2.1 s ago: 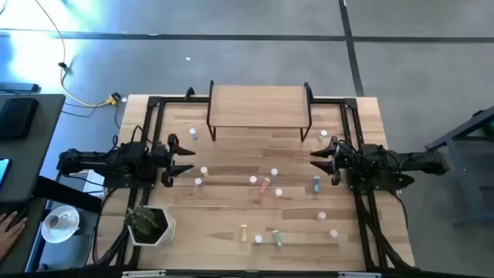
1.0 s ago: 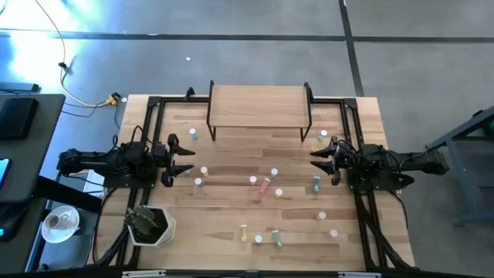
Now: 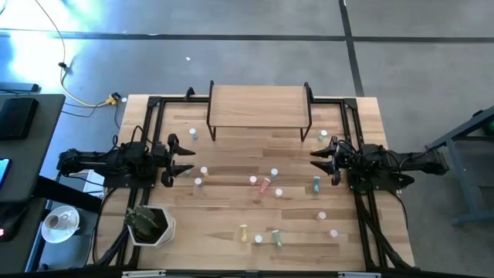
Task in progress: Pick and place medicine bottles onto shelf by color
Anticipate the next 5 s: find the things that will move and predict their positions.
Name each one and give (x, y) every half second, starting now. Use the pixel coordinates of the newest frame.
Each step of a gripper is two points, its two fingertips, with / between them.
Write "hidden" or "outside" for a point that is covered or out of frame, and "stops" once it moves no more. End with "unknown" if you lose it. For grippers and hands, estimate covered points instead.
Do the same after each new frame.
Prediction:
robot's right gripper: (310, 162)/(309, 155) (310, 162)/(309, 155) (310, 162)/(309, 155) (310, 162)/(309, 155) (310, 162)/(309, 155) (310, 162)/(309, 155) (310, 161)/(310, 154) (313, 150)/(314, 142) (324, 148)/(323, 140) (315, 140)/(316, 132) (299, 148)/(301, 139)

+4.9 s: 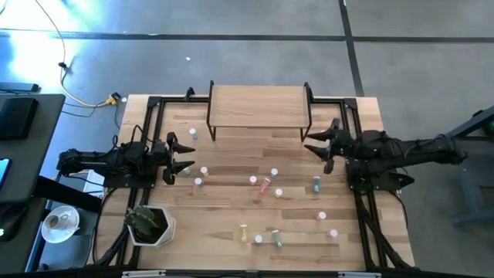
blue bottle with white cap: (274, 174) (274, 174) (274, 174) (274, 174) (274, 174) (274, 174) (274, 174) (276, 164) (282, 139) (289, 113) (296, 87)
robot's right gripper: (302, 146)/(304, 137) (290, 157)/(292, 147) (281, 165)/(283, 156) (276, 171)/(277, 161) (272, 176)/(273, 167) (271, 178)/(272, 169) (271, 176)/(272, 171) (271, 164)/(271, 159) (287, 114)/(290, 109) (299, 77)/(303, 74) (291, 87)/(295, 84)

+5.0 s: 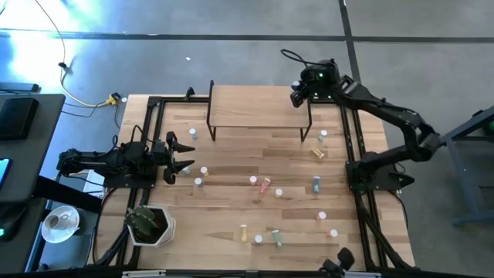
robot's left gripper: (196, 150)/(195, 161) (196, 150)/(195, 161) (196, 150)/(195, 161) (196, 150)/(195, 161) (195, 150)/(195, 161) (194, 146)/(194, 157) (195, 147)/(197, 157) (187, 154)/(193, 160) (183, 160)/(190, 166) (182, 163)/(189, 169) (182, 164)/(188, 169)
robot's right gripper: (291, 87)/(295, 84) (288, 89)/(292, 86) (288, 91)/(292, 88) (289, 93)/(293, 89) (287, 86)/(292, 81) (288, 73)/(294, 68) stops

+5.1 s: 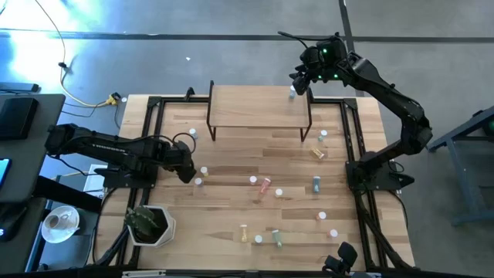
robot's left gripper: (183, 165)/(187, 169) (183, 166)/(187, 169) (196, 135)/(199, 139) (203, 81)/(207, 86) (216, 75)/(219, 80) (219, 84)/(222, 88) (219, 88)/(222, 92) (220, 89)/(223, 93) (219, 89)/(223, 94) (222, 79)/(226, 85) (218, 84)/(222, 90)
robot's right gripper: (289, 76)/(295, 70) (289, 76)/(295, 70) (289, 76)/(295, 70) (289, 76)/(295, 70) (290, 77)/(295, 71) (291, 79)/(296, 73) (291, 79)/(296, 73) (291, 79)/(296, 73) (291, 79)/(296, 73) (291, 79)/(296, 73) (290, 92)/(294, 86)

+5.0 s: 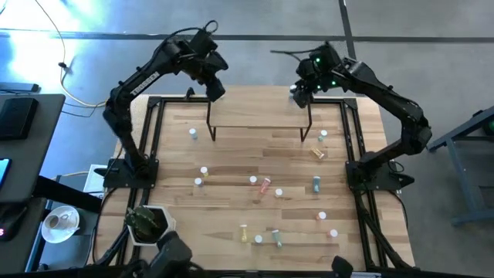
robot's left gripper: (218, 84)/(222, 90) (219, 106)/(222, 114) (226, 126)/(228, 134) (229, 139)/(230, 147) (224, 125)/(227, 134) (223, 126)/(226, 134) stops
robot's right gripper: (290, 92)/(294, 86) (277, 126)/(278, 118) (269, 149)/(268, 141) (265, 167)/(263, 157) (259, 179)/(255, 169) (255, 185)/(250, 176) (254, 185)/(250, 176) (257, 184)/(252, 175) (263, 172)/(260, 163) (267, 170)/(264, 161) (274, 172)/(271, 163)

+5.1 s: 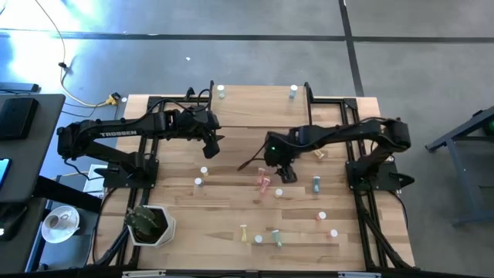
yellow bottle with white cap: (278, 193) (278, 193) (278, 193) (278, 193) hidden hidden hidden hidden hidden (277, 134) (282, 102)
robot's right gripper: (276, 174)/(273, 165) (283, 187)/(279, 177) (282, 194)/(279, 184) (280, 198)/(276, 187) (279, 199)/(275, 189) (279, 199)/(276, 189) (278, 197)/(276, 188) (278, 195)/(276, 190) (275, 184)/(274, 178) (271, 132)/(273, 126) (281, 87)/(284, 81)

